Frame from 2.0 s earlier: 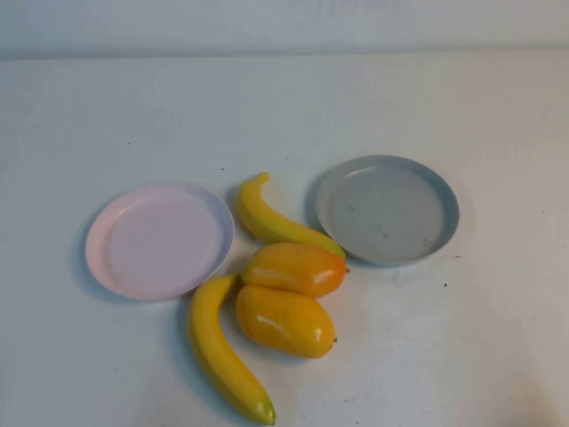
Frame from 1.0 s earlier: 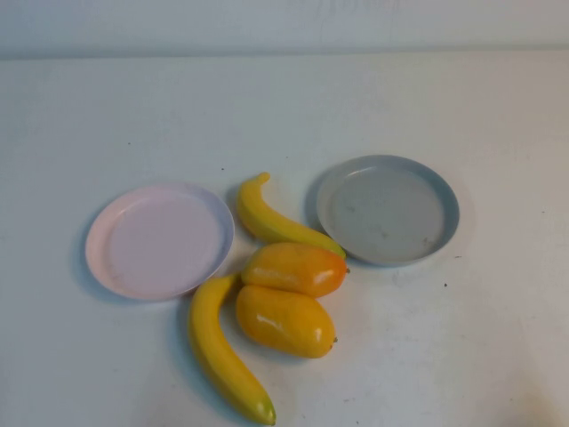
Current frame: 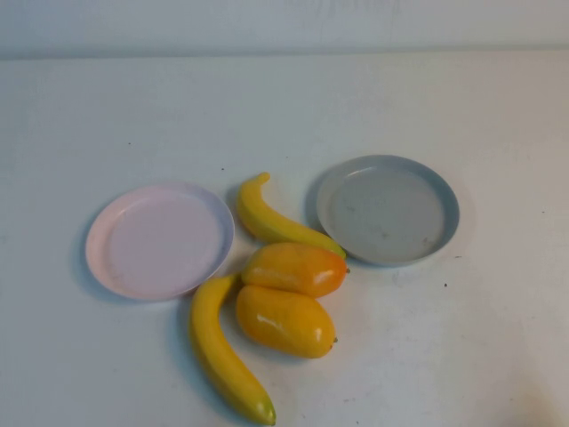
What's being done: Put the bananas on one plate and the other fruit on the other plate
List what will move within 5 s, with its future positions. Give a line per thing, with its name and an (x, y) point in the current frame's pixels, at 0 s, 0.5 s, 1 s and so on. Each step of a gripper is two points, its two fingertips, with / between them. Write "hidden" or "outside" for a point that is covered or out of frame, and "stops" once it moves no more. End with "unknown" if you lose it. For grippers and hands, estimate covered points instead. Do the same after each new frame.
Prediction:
yellow mango: (285, 321) (285, 321) (285, 321) (285, 321) (286, 321) (286, 320) (287, 322) (287, 324) (257, 276) (183, 215) (140, 232)
robot's left gripper: outside outside (108, 319)/(108, 319) (253, 292)/(253, 293) (289, 273)/(280, 333) (290, 279)/(278, 336) (297, 294)/(283, 349) (292, 304)/(280, 347) (288, 233)/(297, 276) (154, 193)/(186, 214) (122, 214)/(160, 232)

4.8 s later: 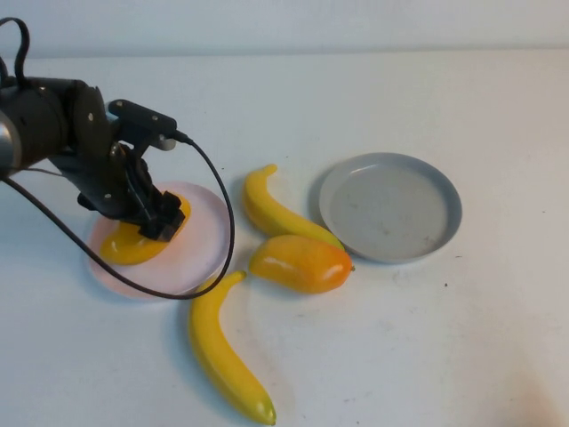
yellow mango: (145, 230) (132, 237) stops
orange mango with green tip: (300, 263) (300, 263) (300, 263) (300, 264) (299, 268) (292, 251) (253, 219) (201, 223) (198, 233) (200, 238) (201, 239)
robot's left gripper: (132, 215)/(167, 231) (102, 188)/(152, 206) (261, 194)/(268, 245) (314, 228)/(311, 282) (312, 243)/(309, 294) (304, 255)/(303, 297) (226, 196)/(261, 224) (182, 215)/(220, 236) (170, 213)/(215, 236) (165, 151)/(167, 152) (77, 217)/(77, 217)

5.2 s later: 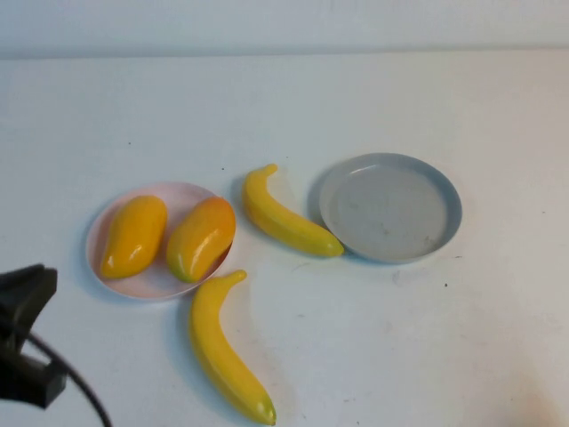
robot's left gripper: (49, 280)/(49, 280) (51, 337)/(52, 337) (3, 323)/(3, 323) outside (1, 412)/(1, 412) stops
robot's right gripper: outside outside outside outside outside outside outside outside outside (499, 202)/(499, 202) (344, 183)/(344, 183)

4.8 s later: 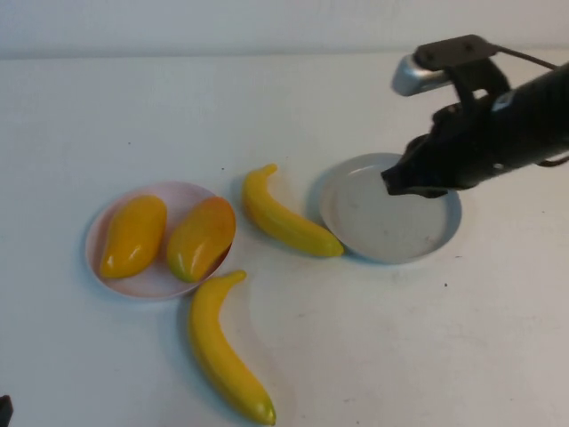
yellow banana: (284, 218) (284, 218) (284, 218) (287, 216) (287, 190) (292, 161) (334, 177) (377, 192) (402, 202) stops
gray plate: (390, 208) (390, 208) (390, 208) (390, 208) (393, 206) (396, 203) stops
robot's right gripper: (392, 184)/(392, 184) (298, 192)/(303, 188) (276, 224)/(293, 204) (273, 234)/(290, 214) (276, 231)/(290, 216) (285, 155)/(305, 144) (399, 177)/(426, 170) (385, 212)/(408, 207) (384, 210)/(418, 204) (285, 214)/(318, 204) (183, 355)/(220, 325)

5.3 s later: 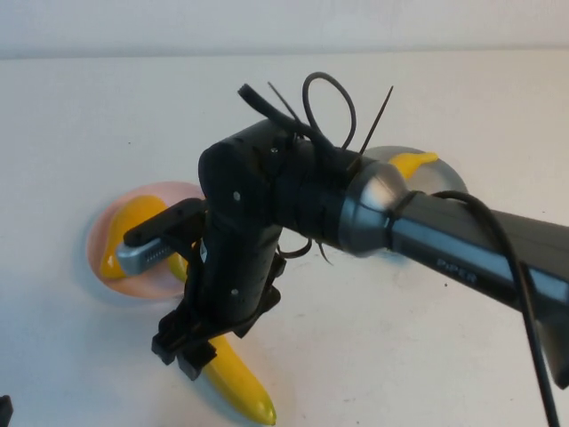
yellow banana: (222, 350) (222, 350) (230, 297) (350, 214) (361, 193) (361, 192) (365, 192) (369, 193) stops
robot's right gripper: (193, 367)/(234, 333) (211, 393)/(244, 367) (212, 327)/(237, 309) (347, 209)/(373, 206) (343, 197)/(372, 194) (343, 189)/(373, 186) (377, 191)/(378, 191) (470, 233)/(470, 233) outside outside outside

